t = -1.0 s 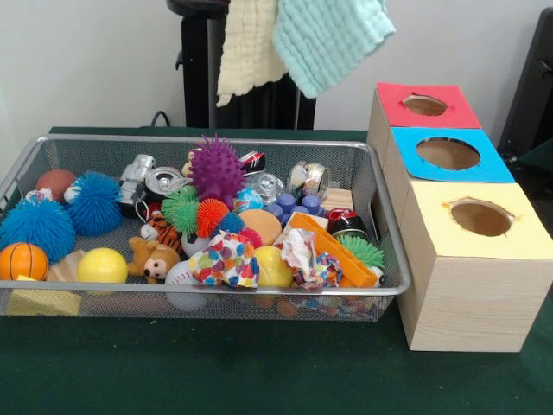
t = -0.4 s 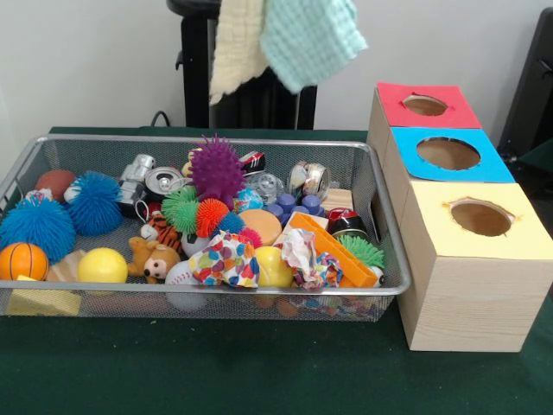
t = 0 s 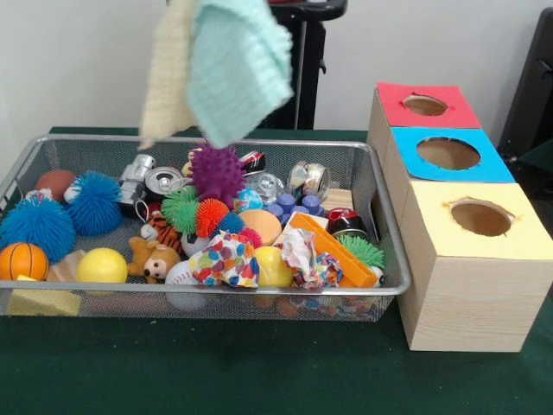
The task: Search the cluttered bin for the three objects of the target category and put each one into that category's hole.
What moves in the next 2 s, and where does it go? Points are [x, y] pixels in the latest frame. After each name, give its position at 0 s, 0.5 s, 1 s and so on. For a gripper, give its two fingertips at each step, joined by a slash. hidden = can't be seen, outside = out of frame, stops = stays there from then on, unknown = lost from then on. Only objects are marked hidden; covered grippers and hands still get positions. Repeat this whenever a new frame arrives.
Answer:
cream cloth: [183, 47] [104, 89] [105, 131] [109, 154] [111, 167]
mint green cloth: [236, 62] [143, 112] [136, 160] [138, 183] [139, 196]
gripper: outside [116, 25]/[116, 25] [112, 84]/[112, 84] [133, 120]/[133, 120] [144, 141]/[144, 141]

